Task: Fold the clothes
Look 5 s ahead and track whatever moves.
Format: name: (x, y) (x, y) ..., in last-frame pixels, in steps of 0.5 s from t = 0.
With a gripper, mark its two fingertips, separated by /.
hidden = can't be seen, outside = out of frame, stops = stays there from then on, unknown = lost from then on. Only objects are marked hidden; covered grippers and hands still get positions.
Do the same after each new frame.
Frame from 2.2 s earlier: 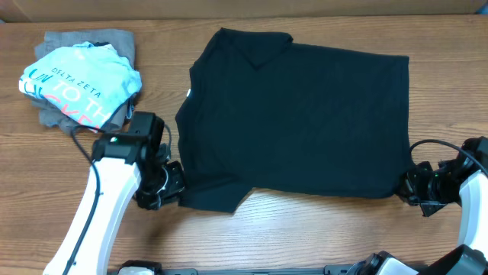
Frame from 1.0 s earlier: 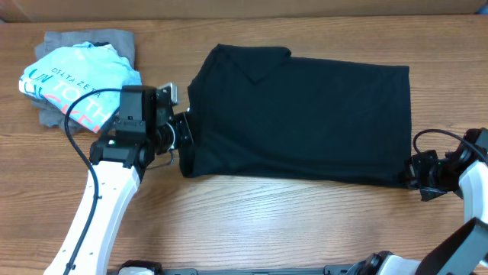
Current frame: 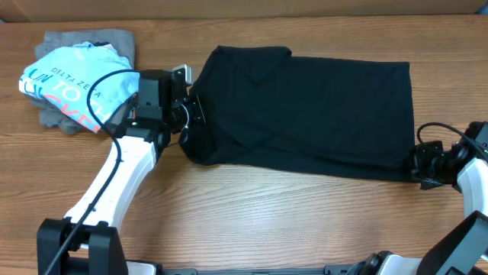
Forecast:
robot's left gripper: (208, 103)/(210, 103) (195, 126)/(212, 121) (184, 131)/(203, 129) (199, 126)/(215, 125) (204, 119)/(213, 118) (211, 116)/(215, 115) (218, 99)/(219, 99) (225, 78)/(231, 76) (193, 117)/(212, 109) (176, 132)/(199, 129) (179, 140)/(180, 140)
robot's right gripper: (403, 160)/(404, 163) (402, 138)/(409, 164) (390, 151)/(401, 177) stops

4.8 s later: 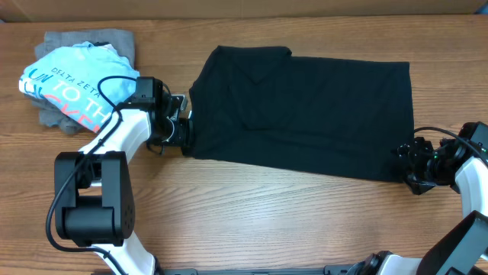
black T-shirt: (299, 112) (293, 116) (289, 117) (289, 117) (289, 117) (278, 121) (274, 123) (269, 124) stops
robot's left gripper: (176, 138)/(193, 138) (169, 151)/(170, 151) (157, 167)/(157, 167) (142, 166)/(145, 164) (167, 154)/(182, 152) (159, 165)/(159, 165) (143, 170)/(145, 169) (143, 170)/(145, 169) (143, 170)/(145, 169) (143, 170)/(145, 169) (135, 173)/(147, 168)
robot's right gripper: (390, 151)/(401, 176) (391, 152)/(401, 177) (389, 157)/(401, 181) (390, 157)/(402, 178) (397, 124)/(409, 143) (402, 133)/(416, 153) (377, 137)/(393, 150) (375, 150)/(385, 157) (380, 151)/(380, 152) (386, 143)/(386, 143) (381, 134)/(396, 146)

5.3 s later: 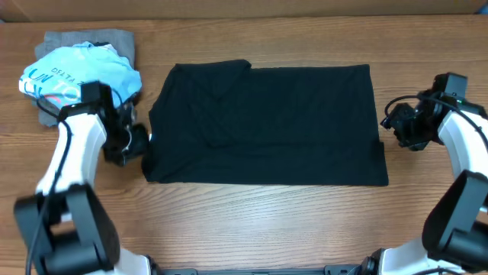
black T-shirt: (265, 125) (265, 125) (265, 125) (260, 128) (258, 145) (258, 150) stops
robot's left gripper: (138, 153)/(154, 147) (180, 148)/(184, 148) (165, 169)/(168, 169) (160, 180)/(161, 180) (147, 200)/(153, 198) (170, 117)/(195, 118) (192, 119)/(212, 121) (208, 121)/(209, 121) (195, 103)/(195, 103) (184, 105)/(184, 105) (183, 106)/(183, 106)
robot's right gripper: (381, 123)/(397, 136) (376, 124)/(392, 139) (373, 150)/(385, 163) (372, 169)/(373, 171) (374, 192)/(376, 196) (386, 117)/(401, 136) (382, 115)/(396, 134) (382, 115)/(396, 134) (390, 87)/(404, 100) (361, 70)/(376, 82) (345, 79)/(361, 89)

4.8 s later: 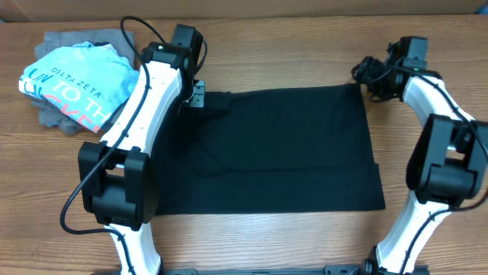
black T-shirt: (258, 151) (260, 150) (268, 148) (272, 153) (270, 161) (270, 166) stops
robot's left gripper: (183, 106)/(183, 106) (183, 108)/(183, 108) (179, 106)/(179, 106) (170, 122)/(170, 122) (162, 142)/(162, 142) (162, 169)/(162, 169) (161, 176)/(161, 176) (160, 178)/(161, 178) (161, 184)/(168, 184) (193, 160)/(210, 163) (212, 182)/(227, 189)
robot's right gripper: (351, 74)/(369, 86) (349, 88)/(350, 89) (376, 73)/(377, 73) (381, 97)/(381, 97) (388, 124)/(388, 124) (393, 144)/(393, 144) (379, 159)/(400, 173) (370, 143)/(390, 158) (366, 139)/(386, 155) stops

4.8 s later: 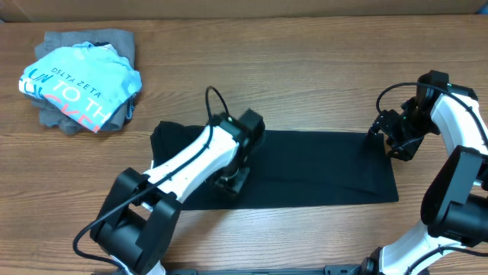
black T-shirt: (269, 168) (269, 168) (268, 169) (268, 170) (268, 170) (268, 170) (268, 170) (267, 170) (267, 170) (267, 170) (258, 171)
robot's left gripper: (212, 183)/(228, 190) (215, 185)/(219, 187) (220, 180)/(220, 180) (235, 180)/(235, 180) (225, 180)/(252, 191) (183, 191)/(207, 195) (186, 198)/(188, 198) (178, 204)/(178, 204) (172, 196)/(188, 195) (193, 173)/(198, 173) (175, 193)/(178, 192)
robot's right gripper: (366, 137)/(387, 154) (366, 137)/(386, 154) (366, 137)/(386, 154) (366, 137)/(387, 154) (366, 137)/(387, 154) (366, 138)/(387, 155) (366, 137)/(387, 154) (366, 136)/(387, 153) (366, 136)/(387, 153) (380, 118)/(399, 137) (388, 130)/(403, 144)

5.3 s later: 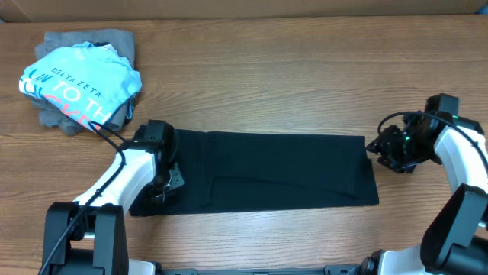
robot's right gripper: (367, 149)/(378, 159) (359, 144)/(369, 153) (356, 145)/(367, 154) (353, 148)/(359, 153) (353, 148)/(354, 148) (356, 136)/(361, 140) (356, 145)/(361, 149) (352, 137)/(356, 140) (351, 141)/(357, 146) (356, 139)/(357, 139) (359, 130)/(365, 135)

